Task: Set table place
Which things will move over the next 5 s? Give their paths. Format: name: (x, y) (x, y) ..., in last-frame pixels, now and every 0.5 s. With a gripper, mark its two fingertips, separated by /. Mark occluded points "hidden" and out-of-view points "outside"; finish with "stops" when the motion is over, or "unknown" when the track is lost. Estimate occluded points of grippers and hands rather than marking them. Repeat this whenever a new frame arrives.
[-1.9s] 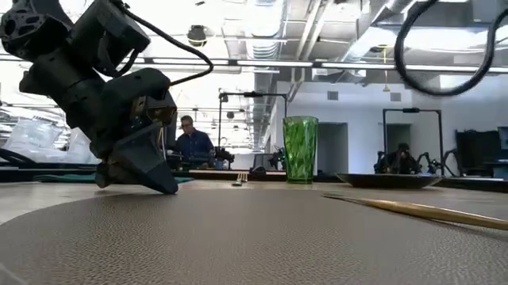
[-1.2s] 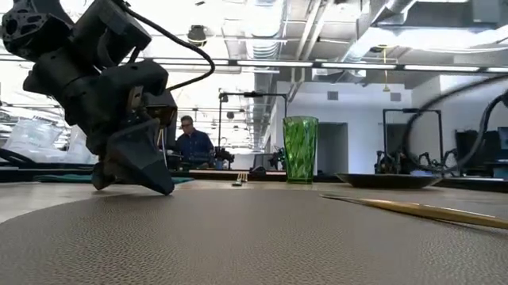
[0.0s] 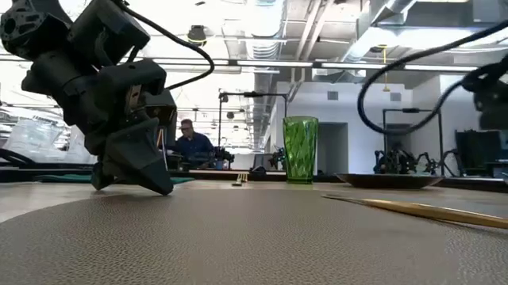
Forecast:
gold spoon with green handle: hidden (489, 170) (465, 184) (441, 187) (447, 176) (445, 169) (430, 173) (425, 180) (417, 193) (414, 199) (414, 199)
right gripper: outside (505, 174)/(506, 170) (467, 194)/(474, 190) (416, 188)/(424, 183) (434, 179)/(442, 176) (441, 178)/(449, 176) (421, 184)/(428, 181) (417, 190)/(426, 186) (409, 199)/(422, 193) (380, 182)/(392, 177) (332, 165)/(343, 162)

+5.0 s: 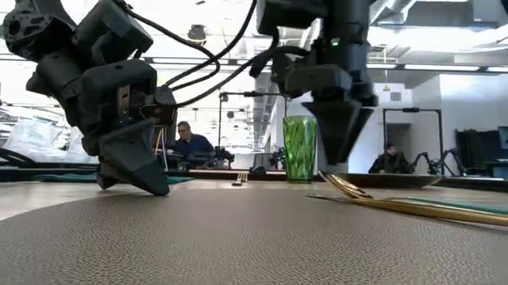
gold knife: (414, 209) (414, 209) (414, 209) (416, 210) (416, 210) (415, 210) (415, 210) (414, 210) (414, 209) (412, 209) (404, 207)
round gray-brown placemat: (262, 234) (262, 234) (262, 234) (264, 234) (266, 234) (266, 233) (266, 233) (267, 233) (267, 233) (267, 233) (276, 230)
left gripper: (163, 195)/(167, 192) (165, 194)/(170, 191) (169, 193)/(174, 190) (175, 192)/(180, 189) stops
right gripper: (332, 165)/(343, 162) (332, 165)/(338, 162) (338, 166)/(331, 164) (359, 182)/(345, 180) (348, 180)/(331, 177) (340, 175)/(325, 174) (335, 172)/(322, 171) (331, 169)/(320, 169) (332, 170)/(320, 170) (335, 177)/(324, 178) (339, 186)/(331, 186)

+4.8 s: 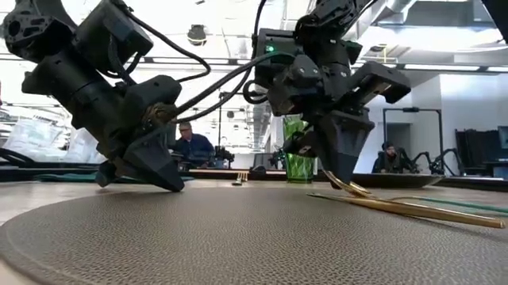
gold spoon with green handle: (413, 198) (400, 194) (386, 189) (378, 185) (377, 182) (374, 183) (371, 186) (368, 188) (364, 188) (359, 189) (363, 191)
gold knife: (410, 209) (395, 203) (380, 197) (371, 194) (369, 193) (368, 193) (368, 193) (368, 193) (366, 194) (363, 195) (369, 197)
round gray-brown placemat: (267, 233) (290, 225) (313, 217) (326, 212) (324, 211) (324, 211) (324, 211) (324, 211) (318, 215) (310, 220) (290, 228)
left gripper: (178, 191)/(183, 188) (178, 191)/(183, 188) (178, 191)/(183, 188) (178, 191)/(182, 188) (177, 191)/(182, 188) (177, 191)/(182, 188) (177, 191)/(182, 188) (177, 191)/(182, 188) (166, 193)/(172, 189) (153, 195)/(159, 191) (148, 180)/(154, 177)
right gripper: (343, 187)/(334, 187) (334, 185)/(327, 184) (326, 183)/(320, 182) (319, 179)/(314, 178) (314, 172)/(309, 170) (312, 171)/(307, 170) (311, 172)/(307, 171) (310, 172)/(306, 171) (324, 178)/(321, 176) (342, 188)/(340, 185) (349, 189)/(347, 187)

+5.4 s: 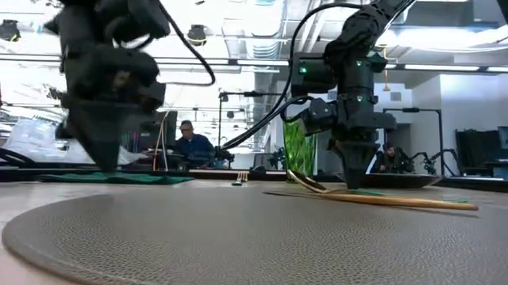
gold spoon with green handle: (368, 192) (381, 196) (381, 196) (374, 197) (372, 196) (374, 196) (379, 196) (390, 197) (402, 197) (408, 197) (410, 197)
gold knife: (375, 199) (387, 206) (387, 206) (369, 205) (349, 203) (341, 202) (339, 201) (347, 201) (355, 201) (372, 200) (381, 199)
round gray-brown placemat: (270, 233) (259, 236) (257, 236) (252, 235) (248, 231) (254, 225) (265, 219) (286, 216) (307, 212) (317, 211) (318, 211)
left gripper: (106, 172)/(112, 170) (218, 57)/(223, 52) (79, 174)/(89, 173) (50, 204)/(58, 202) (82, 200)/(88, 199) (104, 196)/(109, 195) (121, 194)/(126, 193) (144, 192)/(148, 191) (166, 191)/(170, 190) (193, 172)/(197, 171) (240, 123)/(245, 120)
right gripper: (354, 190)/(351, 188) (367, 193)/(364, 191) (367, 193)/(364, 191) (365, 194)/(362, 192) (376, 195)/(373, 192) (383, 184)/(379, 182) (384, 172)/(380, 170) (372, 165)/(369, 163) (360, 157)/(357, 155) (361, 153)/(359, 151) (384, 166)/(379, 164)

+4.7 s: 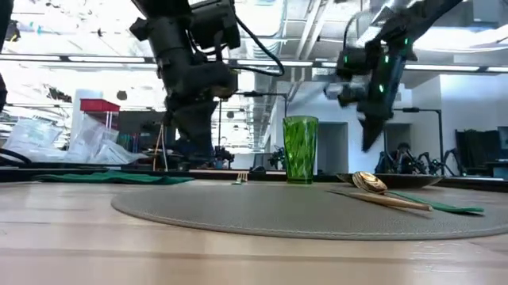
dark green glazed plate: (389, 180) (389, 180) (389, 180) (383, 180) (373, 180) (370, 180) (369, 180) (369, 180) (367, 180) (361, 179) (360, 166)
left gripper: (205, 161)/(210, 158) (264, 97)/(269, 94) (259, 102)/(264, 98) (257, 103)/(262, 100) (256, 105)/(260, 102) (256, 105)/(260, 102) (270, 100)/(274, 96) (277, 95)/(281, 91) (279, 91)/(283, 87) (279, 91)/(283, 87) (275, 95)/(279, 91)
right gripper: (366, 152)/(364, 150) (396, 176)/(390, 173) (398, 178)/(392, 175) (397, 180)/(390, 177) (396, 180)/(389, 177) (397, 178)/(390, 175) (396, 177)/(389, 175) (394, 177)/(396, 179) (392, 175)/(401, 183) (387, 172)/(393, 179) (388, 157)/(393, 165)

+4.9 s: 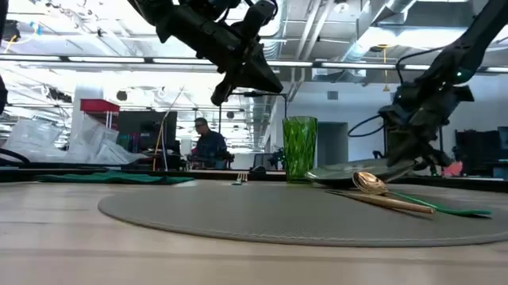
dark green glazed plate: (361, 173) (356, 141) (344, 118) (303, 128) (262, 138) (247, 164) (259, 176) (259, 181) (259, 185) stops
left gripper: (278, 93)/(282, 89) (263, 107)/(267, 103) (241, 115)/(246, 111) (194, 99)/(198, 95) (148, 83)/(151, 78) (137, 81)/(141, 76) (138, 81)/(141, 77) (138, 84)/(141, 79) (137, 87)/(140, 82) (135, 90)/(139, 86) (134, 92)/(138, 88)
right gripper: (388, 164)/(394, 171) (386, 131)/(392, 140) (377, 107)/(383, 117) (340, 116)/(346, 127) (303, 125)/(310, 137) (291, 149)/(299, 161) (298, 155)/(307, 171) (296, 150)/(310, 175) (290, 119)/(305, 142) (309, 96)/(320, 107) (314, 104)/(324, 107)

